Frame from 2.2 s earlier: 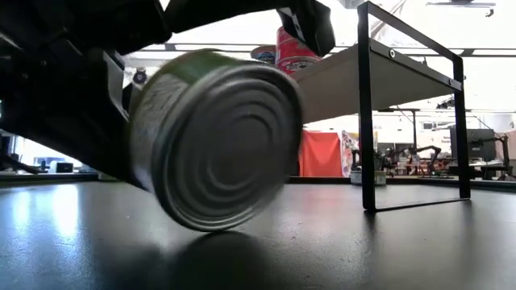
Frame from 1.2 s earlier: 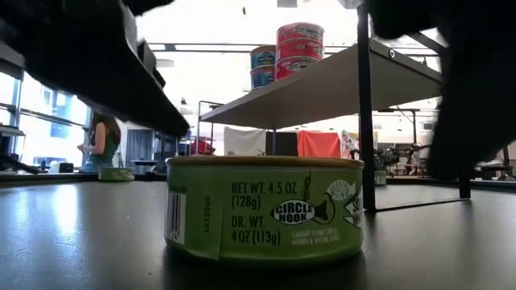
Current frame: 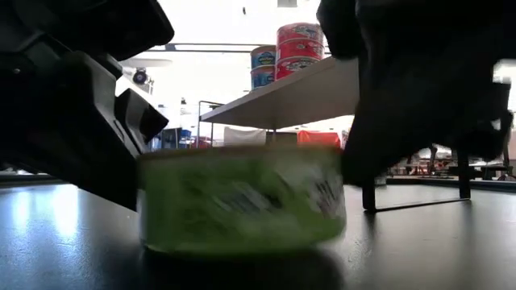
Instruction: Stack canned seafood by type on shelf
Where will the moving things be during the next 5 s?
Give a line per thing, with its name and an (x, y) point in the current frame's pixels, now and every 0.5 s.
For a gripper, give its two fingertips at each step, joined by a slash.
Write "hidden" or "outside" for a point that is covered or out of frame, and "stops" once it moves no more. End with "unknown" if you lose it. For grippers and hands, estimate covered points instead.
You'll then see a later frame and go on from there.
green tuna can with gold lid: (242, 201) (206, 125) (204, 132) (223, 194) (261, 219) (311, 219) (274, 162) (253, 122) (276, 164) (283, 205) (283, 205)
left gripper: (157, 216)/(163, 208) (176, 214)/(186, 203) (169, 213)/(180, 202) (143, 213)/(154, 203) (136, 241)/(147, 230) (141, 286)/(153, 274) (157, 282)/(168, 270) (167, 277)/(178, 266) (163, 249)/(174, 238) (172, 213)/(183, 204) (209, 200)/(219, 192)
right gripper: (343, 177)/(360, 185) (259, 52)/(276, 59) outside outside outside (510, 262)/(514, 270) outside outside outside outside (392, 249)/(366, 234)

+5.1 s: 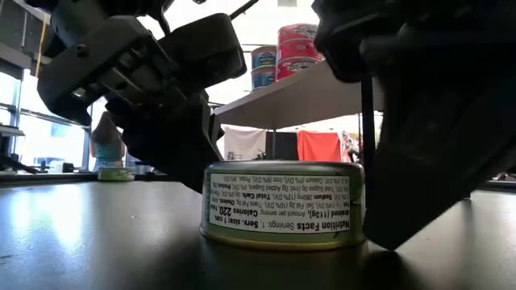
green tuna can with gold lid: (283, 205) (247, 165) (218, 134) (221, 142) (244, 144) (261, 146) (253, 145) (239, 125) (213, 30) (314, 4) (340, 34)
left gripper: (216, 197)/(226, 190) (189, 192)/(199, 185) (165, 186)/(174, 180) (147, 175)/(156, 169) (114, 134)/(122, 127) (87, 101)/(95, 93) outside outside outside outside outside
right gripper: (392, 249)/(366, 234) (342, 150)/(320, 134) (273, 66)/(257, 52) (161, 48)/(150, 39) outside outside (257, 68)/(263, 66) (300, 122)/(260, 90) outside outside (352, 34)/(368, 53)

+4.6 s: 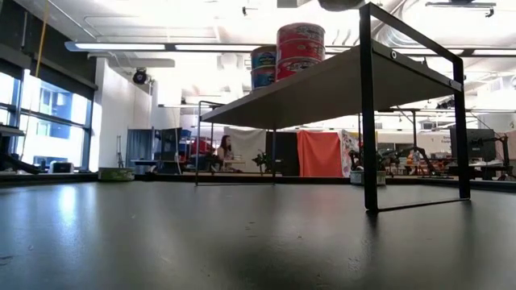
green tuna can with gold lid: (340, 2) (340, 42) (332, 47) (337, 56) (342, 57) (333, 65) (321, 73) (319, 73) (319, 73) (319, 73) (302, 75)
shelf with black metal frame: (335, 104) (325, 107) (317, 108) stops
red seafood can: (301, 35) (297, 37) (290, 40) stops
red seafood can: (301, 52) (296, 54) (290, 57) (290, 57) (290, 57) (290, 57) (290, 57) (290, 57) (290, 57) (290, 57) (286, 60)
red seafood can: (300, 70) (295, 71) (290, 74) (289, 74) (289, 74) (289, 74) (289, 74) (289, 74) (289, 74) (289, 74) (286, 77)
blue seafood can: (271, 58) (268, 59) (263, 62) stops
blue seafood can: (271, 78) (268, 79) (263, 82) stops
right gripper: outside (352, 34)/(368, 53) (341, 30)/(352, 52) (342, 38)/(355, 57) (329, 48)/(360, 64) (320, 59)/(362, 70) (328, 53)/(365, 70) (342, 36)/(360, 54) (345, 46)/(352, 45) (353, 65)/(360, 64) (339, 69)/(346, 68)

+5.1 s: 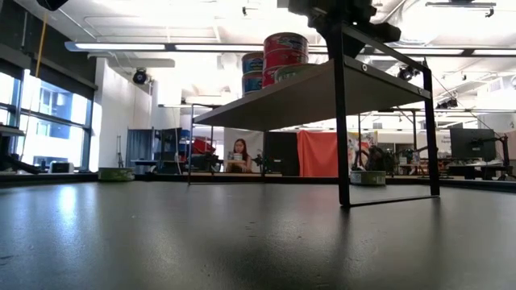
green tuna can with gold lid: (298, 76) (298, 76) (298, 76) hidden (314, 77) (314, 77) (312, 78) (302, 81) (292, 84) (288, 85) (287, 85)
red seafood can: (286, 43) (286, 43) (286, 43) (286, 43) (286, 43) (286, 43) (285, 45) (278, 48) (272, 52) stops
red seafood can: (285, 60) (285, 60) (285, 60) (285, 60) (285, 60) (285, 60) (284, 61) (277, 64) (272, 68) stops
red seafood can: (285, 77) (285, 77) (285, 77) (285, 77) (285, 77) (285, 77) (283, 78) (277, 81) (270, 84) stops
blue seafood can: (260, 64) (260, 64) (260, 64) (260, 64) (260, 64) (260, 64) (259, 64) (255, 67) (251, 70) stops
blue seafood can: (260, 83) (260, 83) (260, 83) (260, 83) (260, 83) (260, 83) (259, 83) (255, 86) (251, 88) stops
right gripper: (335, 69)/(343, 68) (312, 33)/(317, 30) (288, 65)/(294, 61) (295, 77)/(303, 72) (342, 60)/(348, 58) (348, 64)/(355, 63) (342, 69)/(349, 67) (329, 73)/(337, 72) (319, 76)/(327, 74) (328, 72)/(335, 70) (385, 55)/(391, 54)

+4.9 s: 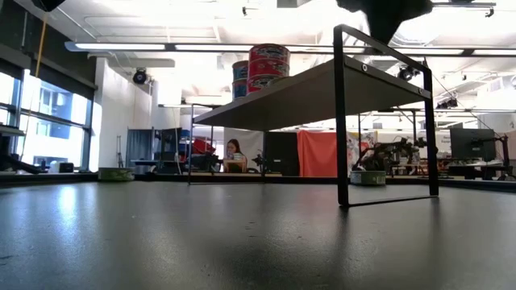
left gripper: outside outside outside outside outside (289, 155)/(258, 165) (300, 59)/(283, 65) (268, 82)/(262, 81) (224, 139)/(230, 133) (223, 144)/(229, 137) (221, 148)/(227, 142)
right gripper: (377, 50)/(384, 48) (415, 74)/(421, 75) (469, 106)/(476, 108) (495, 122)/(503, 126) outside outside outside outside (381, 207)/(367, 198) (362, 211)/(353, 202) (343, 215)/(339, 206)

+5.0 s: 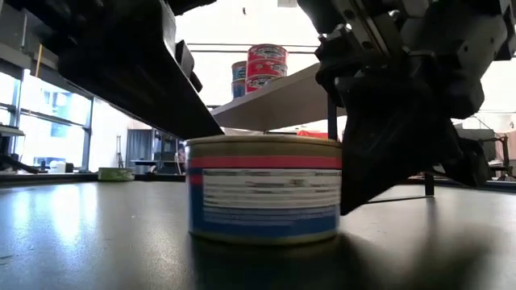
blue can with pink stripe: (264, 190) (251, 162) (250, 154) (250, 155) (250, 156) (254, 154) (258, 152) (243, 149) (233, 147) (227, 147) (224, 147)
left gripper: (221, 148)/(227, 142) (200, 189)/(208, 181) (156, 223)/(166, 212) (198, 147)/(206, 138) (229, 130)/(235, 124) (224, 147)/(231, 140) (213, 151)/(220, 144) (183, 143)/(191, 134) (162, 140)/(170, 131) (153, 140)/(161, 132) (152, 140)/(160, 132)
right gripper: (343, 215)/(339, 206) (300, 121)/(290, 113) (286, 54)/(274, 46) outside outside (283, 58)/(268, 47) (290, 121)/(276, 109) (316, 131)/(300, 120) outside outside outside

